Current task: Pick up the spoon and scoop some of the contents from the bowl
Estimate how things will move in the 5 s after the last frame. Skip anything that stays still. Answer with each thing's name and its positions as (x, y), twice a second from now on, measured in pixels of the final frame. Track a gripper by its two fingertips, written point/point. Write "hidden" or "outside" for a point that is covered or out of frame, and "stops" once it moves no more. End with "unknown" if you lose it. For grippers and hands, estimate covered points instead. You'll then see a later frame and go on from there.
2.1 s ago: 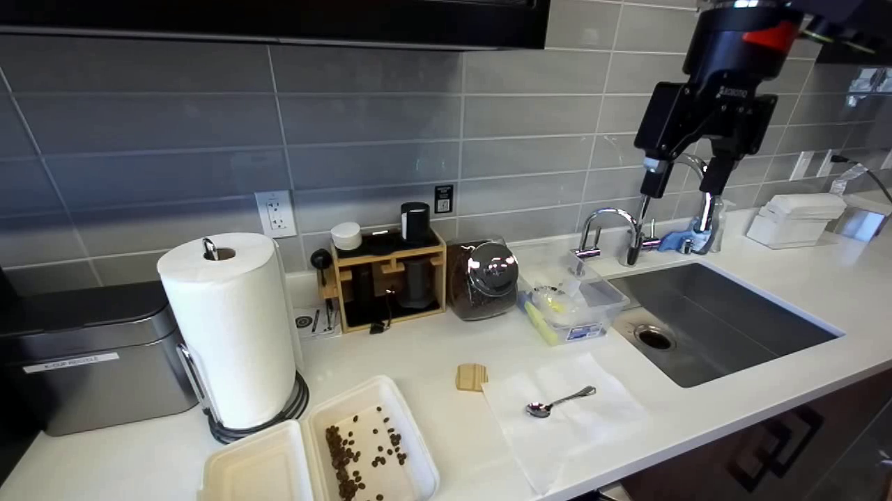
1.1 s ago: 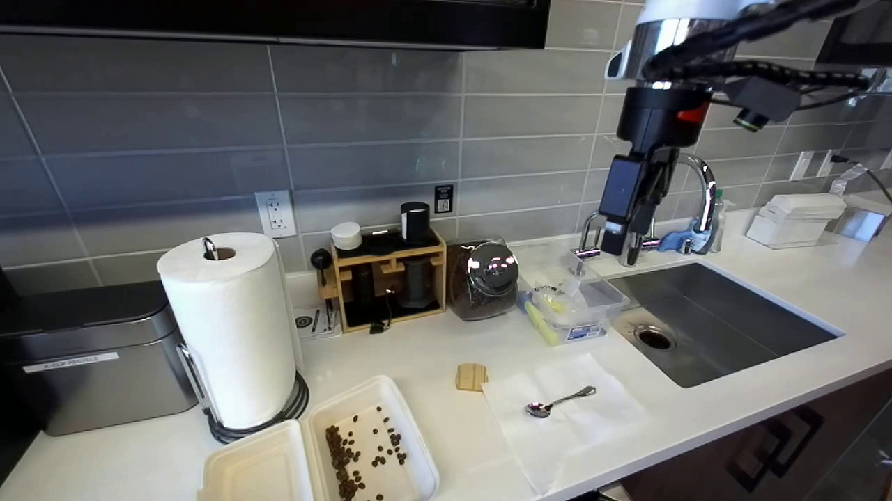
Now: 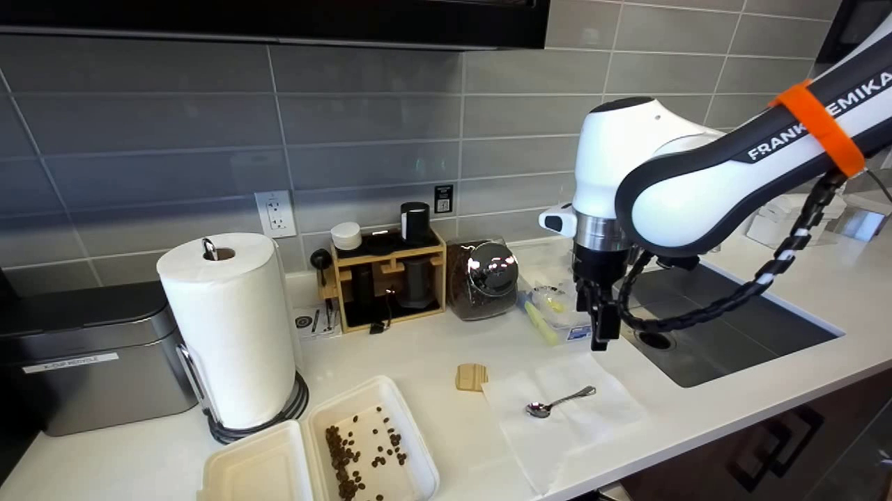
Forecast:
metal spoon: (559, 402) (559, 402) (559, 402) (559, 402) (559, 402) (559, 402) (559, 402) (557, 400) (553, 396) (550, 392) (531, 397)
gripper: (583, 311)/(598, 348) (581, 306)/(596, 343) (570, 333)/(591, 369) (564, 369)/(594, 402) (563, 378)/(593, 409) (553, 383)/(580, 415) (553, 388)/(576, 415) (556, 393)/(568, 407) (560, 401)/(567, 409) (557, 399)/(559, 402) (545, 392)/(547, 395)

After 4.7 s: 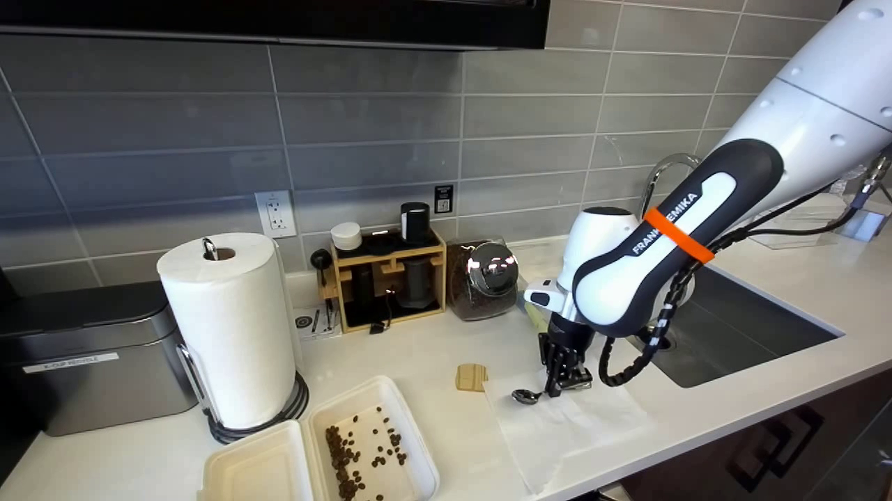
metal spoon: (548, 390) (517, 403) (495, 413) (489, 407) (467, 403) (429, 409) (396, 415) (387, 414) (378, 423) (372, 437) (370, 448)
gripper: (551, 392)/(554, 395) (532, 402)/(534, 406) (503, 412)/(505, 417) (500, 403)/(502, 407) (478, 390)/(480, 394) (434, 393)/(437, 397) (404, 404)/(406, 409) (401, 404)/(403, 409) (393, 408)/(395, 412) (383, 407)/(385, 412) (373, 395)/(375, 399)

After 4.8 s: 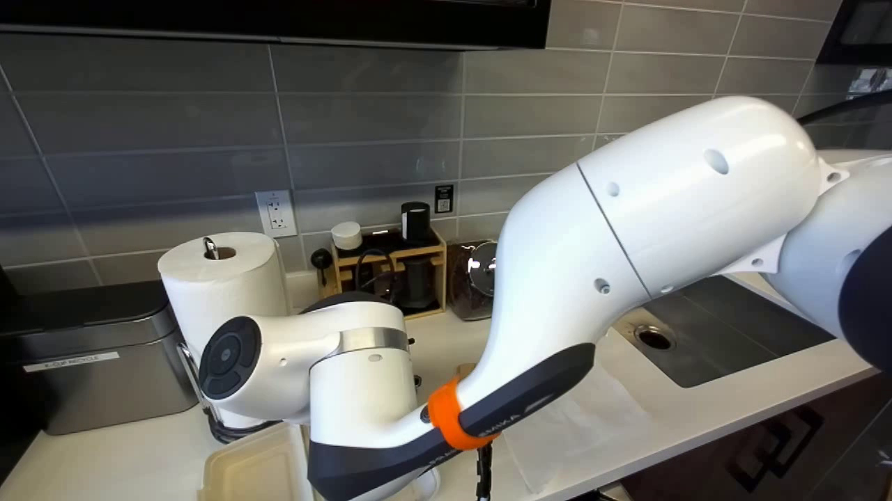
metal spoon: (371, 445) (370, 452) (367, 458) (364, 461) (360, 462) (359, 461) (359, 459) (361, 457) (362, 455) (375, 446) (390, 434)
white takeout container with coffee beans: (326, 463) (325, 467) (323, 474) (320, 479) (318, 480) (317, 478) (316, 475) (316, 475) stops
gripper: (376, 399)/(377, 404) (370, 396)/(371, 400) (363, 404)/(365, 408) (357, 411)/(360, 414) (354, 409)/(357, 413) (351, 409)/(354, 411) (342, 407)/(346, 409) (341, 406)/(345, 408) (345, 410)/(348, 413) (371, 403)/(374, 405) (401, 400)/(404, 402)

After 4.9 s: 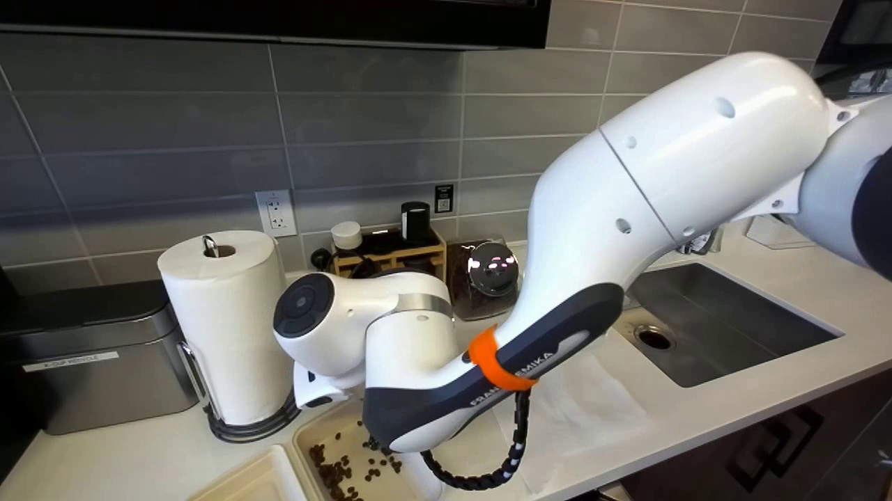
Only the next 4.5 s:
metal spoon: (389, 436) (398, 423) (410, 404) (449, 388) (513, 381) (531, 387) (549, 392) (563, 397) stops
gripper: (398, 398)/(401, 400) (404, 410)/(407, 413) (420, 397)/(422, 400) (454, 387)/(456, 391) (514, 382)/(515, 385) (551, 383)/(552, 386) (561, 387)/(562, 390) (565, 398)/(567, 401) (551, 385)/(561, 406) (569, 352)/(576, 386)

